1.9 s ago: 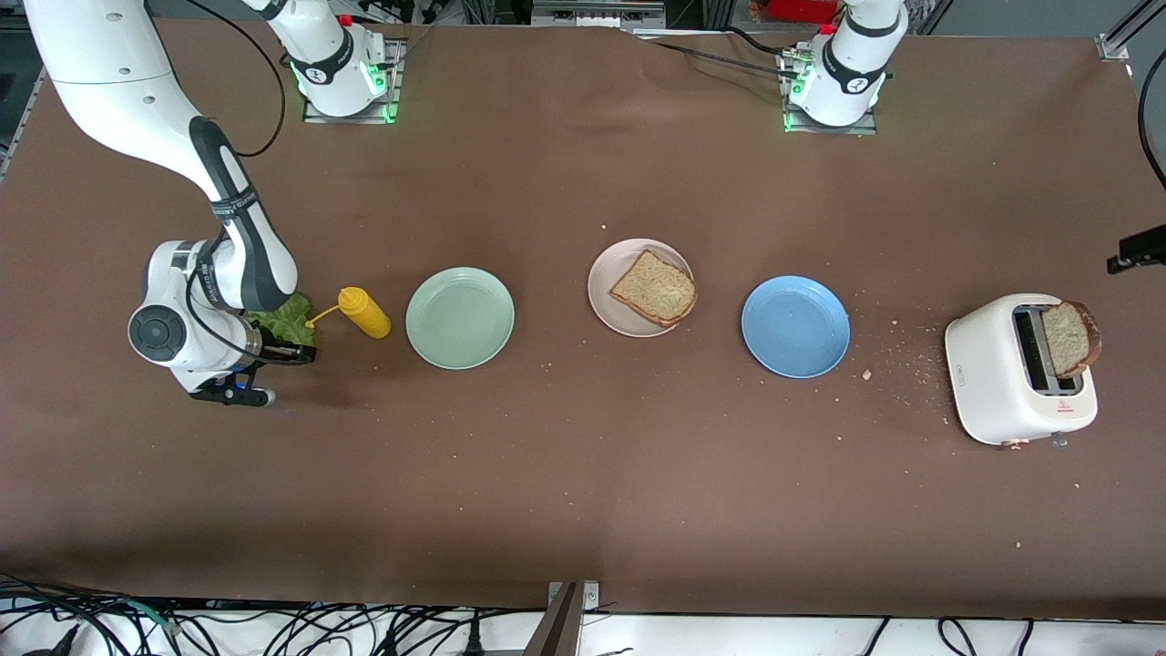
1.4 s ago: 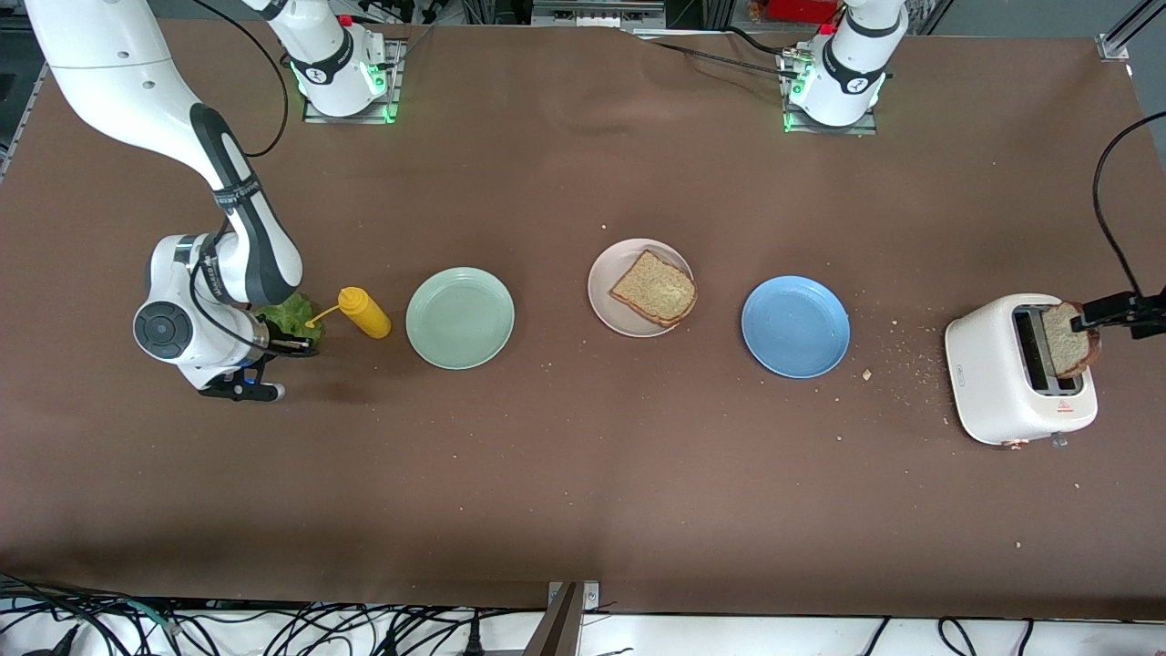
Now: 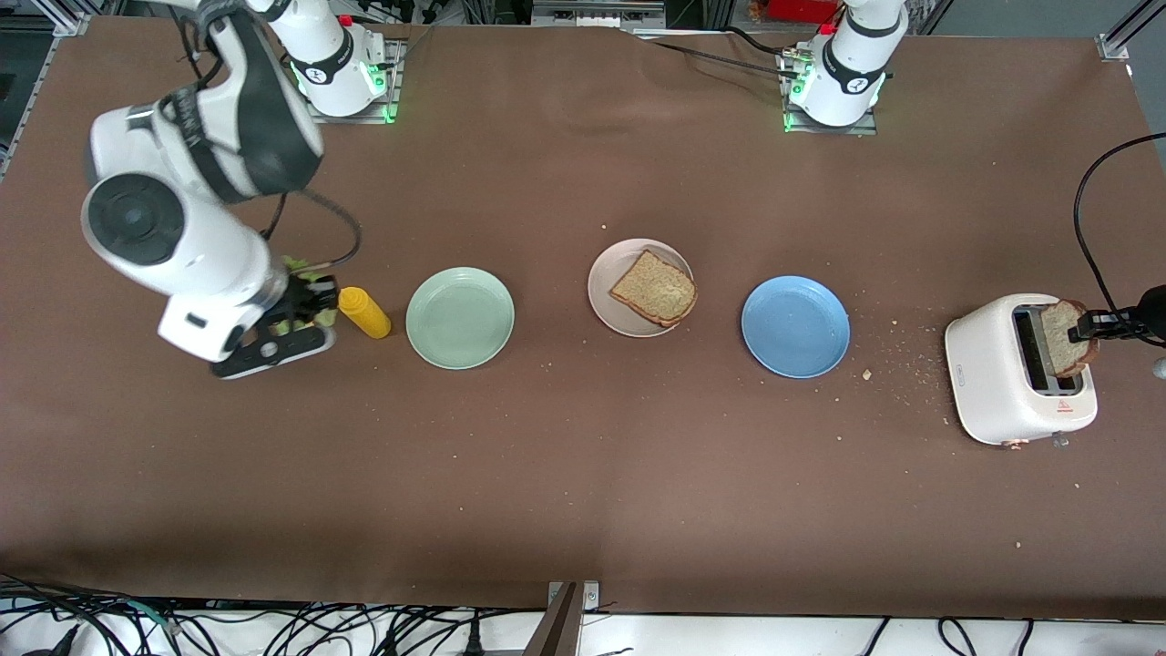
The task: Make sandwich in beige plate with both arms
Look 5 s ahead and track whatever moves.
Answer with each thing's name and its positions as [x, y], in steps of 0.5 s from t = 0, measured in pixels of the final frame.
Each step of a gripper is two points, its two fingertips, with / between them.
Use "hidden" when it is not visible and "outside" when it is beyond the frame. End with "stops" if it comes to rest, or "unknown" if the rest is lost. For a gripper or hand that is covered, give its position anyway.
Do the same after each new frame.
green lettuce leaf: [297, 301] hidden hidden [634, 295] [637, 294] [639, 289] stops
bread slice with dark crust: [1066, 339] [1081, 323] [1097, 308] [1079, 284] [1040, 265] [998, 254] [980, 250] [980, 250] [975, 249] [913, 237] [779, 222]
robot's left gripper: [1071, 336]/[1076, 336] [1090, 326]/[1095, 326] [1118, 302]/[1124, 303] [1113, 278]/[1119, 278] [1050, 253]/[1057, 254] [1013, 243]/[1019, 245] [1000, 241]/[1005, 242] [1000, 240]/[1005, 242] [999, 240]/[1004, 242] [957, 233]/[962, 235] [789, 215]/[793, 218]
robot's right gripper: [308, 316]/[312, 315] [454, 281]/[458, 279] [566, 293]/[570, 291] [633, 302]/[636, 300] [649, 301]/[652, 299] [661, 286]/[664, 284] [649, 298]/[669, 285] [605, 327]/[648, 299] [517, 340]/[567, 315] [375, 307]/[432, 291] [241, 292]/[303, 286]

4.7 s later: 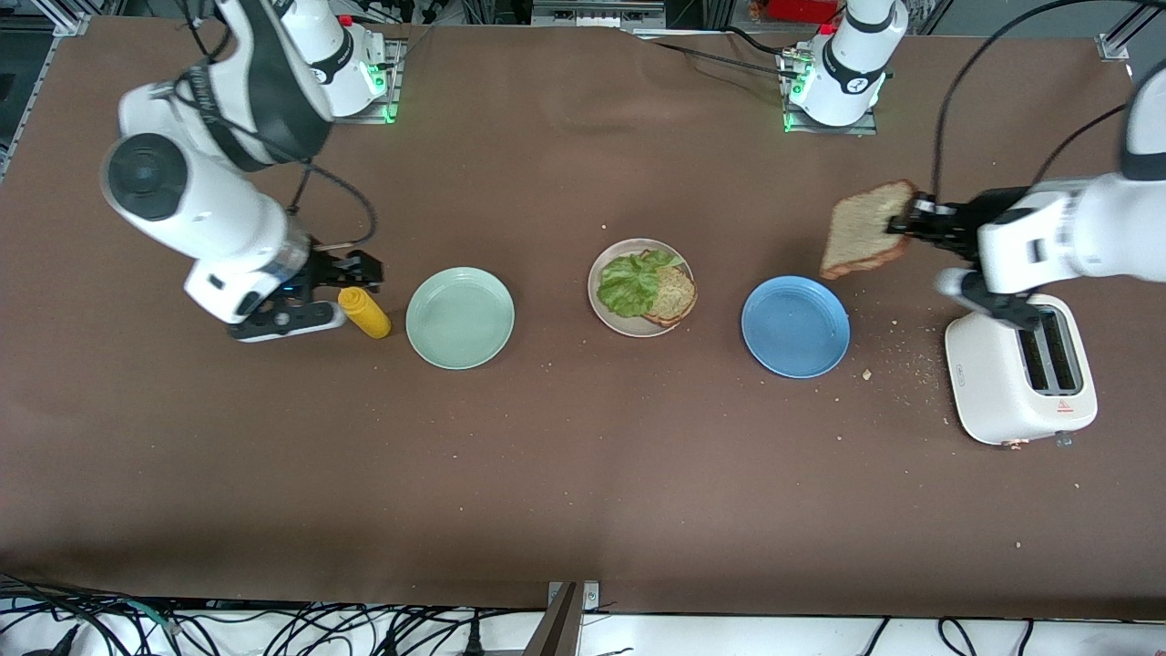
bread slice with dark crust: [869, 228] [728, 230] [661, 262] [647, 274] [640, 275] [644, 277] stops
robot's left gripper: [886, 223]/[890, 226] [737, 235]/[740, 237] [670, 266]/[672, 268] [659, 275]/[661, 277] [656, 278]/[658, 281] [657, 275]/[672, 292] [669, 275]/[692, 305] [744, 287]/[773, 322] [848, 299]/[897, 337] [972, 289]/[1050, 325] [992, 258]/[1076, 273]
robot's right gripper: [311, 298]/[370, 288] [208, 284]/[271, 278] [159, 254]/[228, 250] [143, 267]/[214, 263] [134, 270]/[207, 266] [133, 273]/[205, 270] [145, 275]/[215, 272] [152, 277]/[221, 274] stops

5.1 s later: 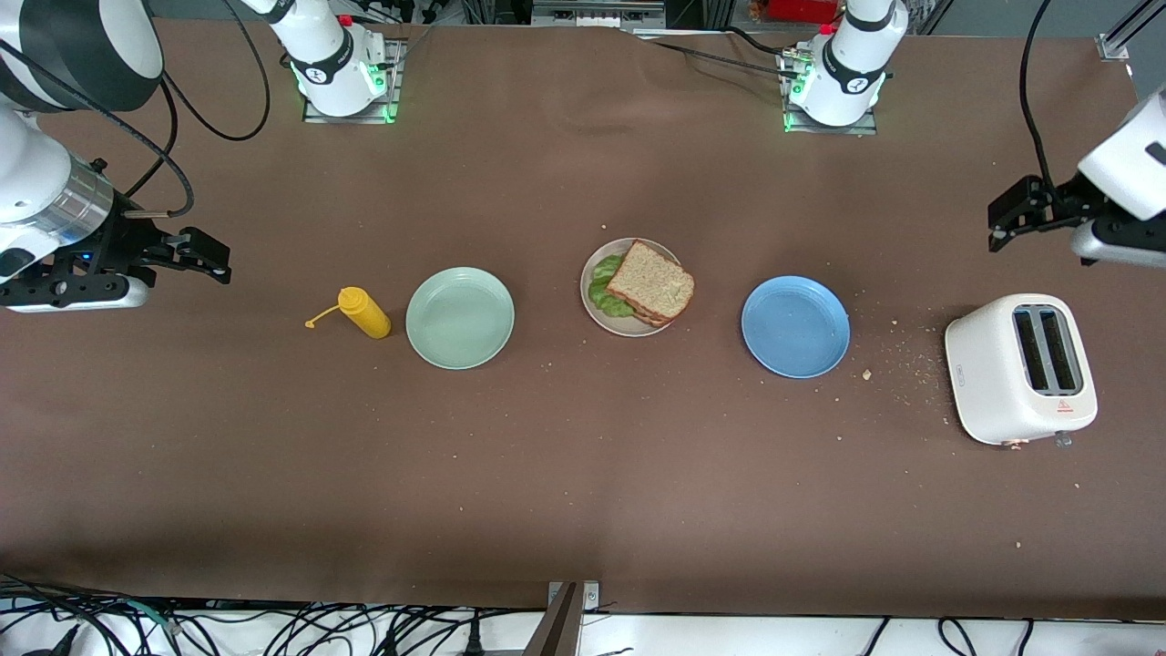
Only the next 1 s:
robot's left gripper: [993, 246]/[1078, 258] [992, 229]/[1074, 239] [986, 231]/[1066, 237]

